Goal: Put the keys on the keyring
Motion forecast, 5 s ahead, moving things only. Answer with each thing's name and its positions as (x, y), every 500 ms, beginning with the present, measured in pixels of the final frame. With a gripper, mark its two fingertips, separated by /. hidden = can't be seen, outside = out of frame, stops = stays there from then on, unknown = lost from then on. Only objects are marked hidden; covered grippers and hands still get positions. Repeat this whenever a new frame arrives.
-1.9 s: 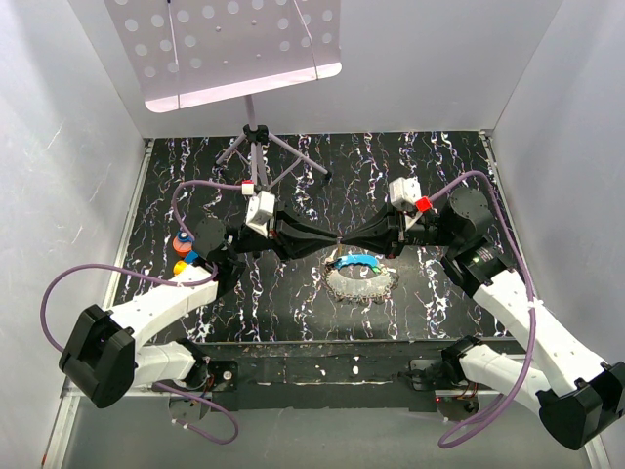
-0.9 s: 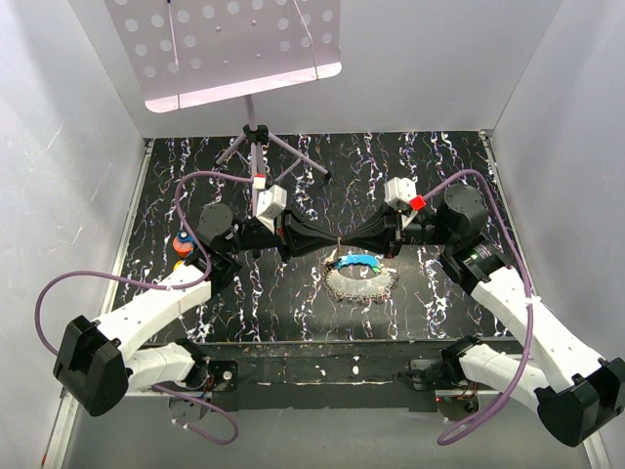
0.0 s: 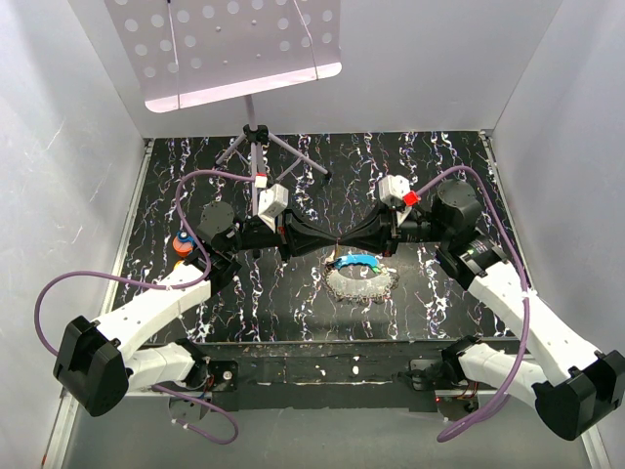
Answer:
key with yellow tag: (336, 248) (337, 249) (375, 236) (407, 248) (418, 255) (420, 252) stops
robot's left gripper: (337, 238)/(337, 239) (333, 226)/(334, 234) (316, 204)/(329, 232) (333, 243)/(350, 266) (343, 273)/(368, 285) (353, 278)/(380, 277) (349, 287)/(370, 290) (341, 294)/(354, 296) (348, 290)/(358, 292) (358, 289)/(366, 291) (358, 289)/(365, 291)
robot's right gripper: (337, 239)/(337, 239) (338, 240)/(338, 240) (376, 226)/(376, 226) (412, 240)/(412, 240) (418, 242)/(418, 242) (423, 241)/(423, 241) stops

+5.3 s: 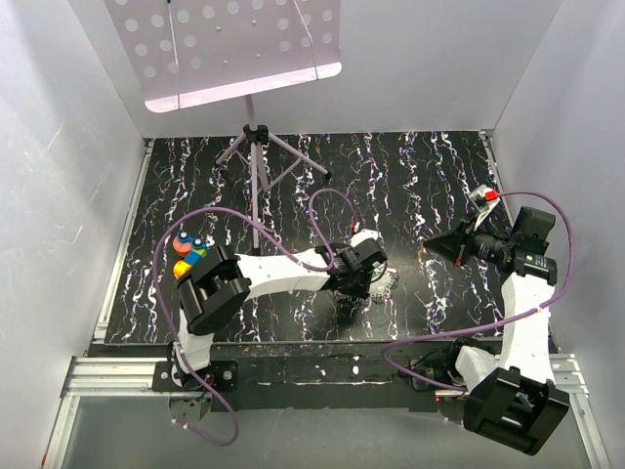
robot's left gripper: (355, 290)/(362, 292) (337, 274)/(355, 274) (339, 294)/(347, 294) (343, 297)/(351, 298) (343, 301)/(352, 302) (348, 301)/(356, 301) (345, 302)/(354, 302) (345, 299)/(352, 299) (345, 295)/(350, 295) (347, 294)/(349, 294) (341, 285)/(342, 286)

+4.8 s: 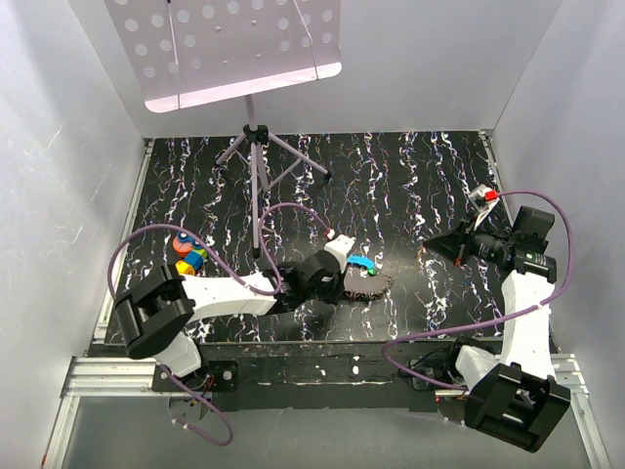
large metal keyring with blue handle: (358, 279) (356, 288) (352, 296) (333, 294) (337, 288) (347, 291) (326, 295) (313, 299) (310, 301) stops
key with yellow tag: (422, 252) (419, 255) (414, 255) (406, 254) (390, 286) (410, 289) (429, 285) (435, 281) (432, 277) (429, 273) (428, 272)
robot's left gripper: (342, 287)/(343, 288) (346, 279)/(346, 280) (346, 284)/(347, 286) (335, 271)/(335, 273) (342, 265)/(342, 266) (348, 268)/(348, 269) (324, 276)/(325, 277) (307, 280)/(307, 281) stops
robot's right gripper: (424, 240)/(424, 240) (424, 240)/(424, 240) (415, 249)/(415, 249) (399, 241)/(399, 241) (387, 283)/(387, 283) (407, 275)/(407, 275) (430, 275)/(430, 275) (429, 269)/(429, 269) (422, 262)/(422, 262) stops

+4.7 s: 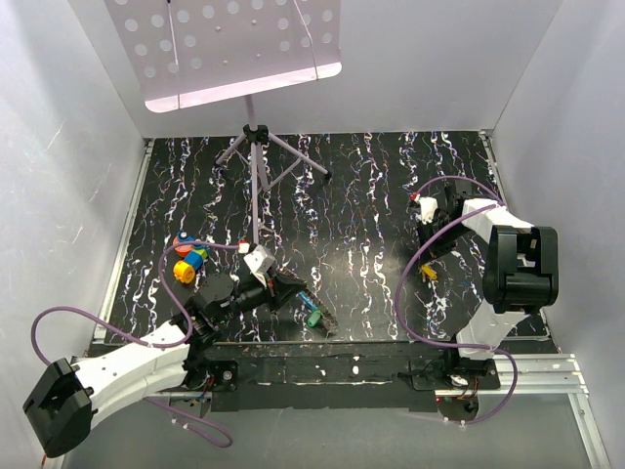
large metal keyring with blue handle: (308, 303) (307, 303) (306, 303) (310, 304) (332, 297) (341, 292) (342, 287) (344, 281) (350, 282) (351, 284) (349, 289)
robot's left gripper: (305, 283)/(306, 284) (305, 283)/(306, 284) (304, 283)/(305, 284) (308, 286)/(308, 287) (334, 277)/(334, 279) (343, 266)/(343, 268) (345, 263)/(345, 264) (345, 259)/(345, 260) (334, 251)/(342, 270) (323, 249)/(336, 279) (334, 262)/(339, 287)
robot's right gripper: (421, 262)/(421, 262) (420, 262)/(421, 262) (419, 262)/(423, 261) (424, 245)/(432, 241) (365, 265)/(362, 250) (354, 272)/(349, 260) (350, 268)/(347, 259) (346, 265)/(344, 262) (348, 266)/(348, 266) (354, 268)/(354, 268) (350, 277)/(350, 277)

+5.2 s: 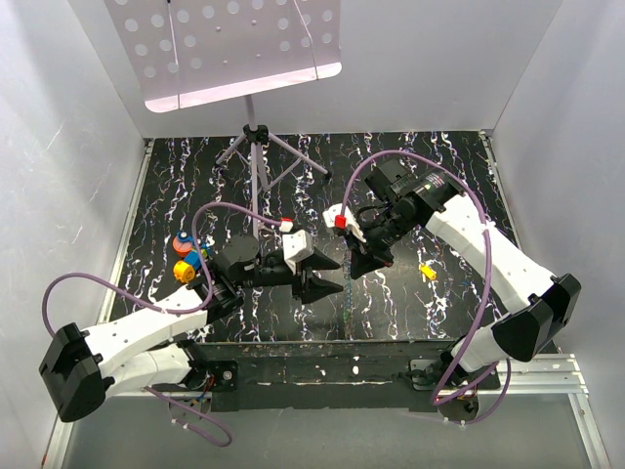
large metal keyring with blue handle: (348, 291) (351, 298) (343, 298) (335, 298) (330, 296) (333, 285) (338, 282) (335, 292) (332, 299) (332, 293) (353, 255)
robot's left gripper: (340, 268)/(344, 287) (344, 270)/(347, 281) (347, 274)/(349, 280) (348, 275)/(348, 276) (327, 280)/(328, 281) (331, 267)/(332, 268) (334, 261)/(334, 263) (337, 273)/(338, 275) (339, 280)/(339, 282) (338, 272)/(338, 274) (347, 227)/(347, 229)
robot's right gripper: (350, 277)/(350, 277) (350, 278)/(350, 278) (349, 277)/(349, 277) (349, 278)/(349, 278) (354, 269)/(347, 251) (352, 274)/(343, 258) (349, 270)/(342, 257) (351, 269)/(343, 254) (377, 242)/(374, 224) (376, 239)/(373, 222) (363, 239)/(359, 226)

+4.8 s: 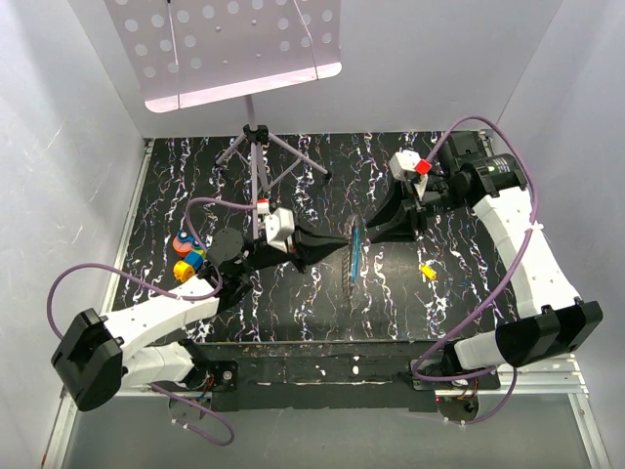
large metal keyring with blue handle: (353, 257) (355, 252) (343, 238) (349, 245) (351, 251) (345, 249) (344, 252) (347, 251) stops
robot's left gripper: (347, 238)/(348, 240) (345, 221)/(346, 222) (347, 221)/(347, 223) (348, 222)/(348, 223) (348, 223)/(349, 225) (342, 218)/(349, 234) (345, 222)/(349, 231) (347, 227)/(349, 232) stops
robot's right gripper: (369, 239)/(365, 225) (362, 240)/(358, 228) (357, 234)/(354, 222) (353, 232)/(350, 223) (349, 228)/(349, 228) (350, 230)/(350, 230) stops

